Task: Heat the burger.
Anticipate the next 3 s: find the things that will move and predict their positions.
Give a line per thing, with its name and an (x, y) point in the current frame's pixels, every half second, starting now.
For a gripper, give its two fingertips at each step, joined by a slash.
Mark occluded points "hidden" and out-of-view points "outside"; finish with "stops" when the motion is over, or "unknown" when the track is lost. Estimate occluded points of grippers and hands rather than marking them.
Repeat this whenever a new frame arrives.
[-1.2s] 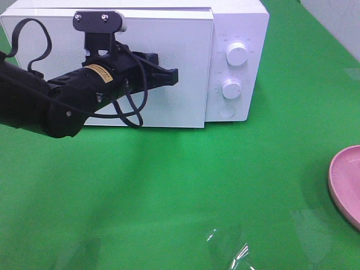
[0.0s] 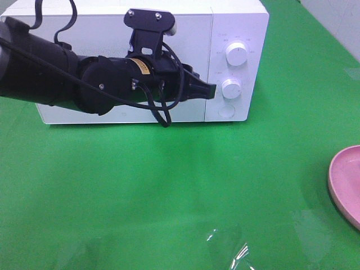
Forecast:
black robot gripper: (214, 91)/(199, 78) (196, 159)/(199, 130) (125, 172)/(127, 127) (57, 138)/(53, 88) outside outside outside

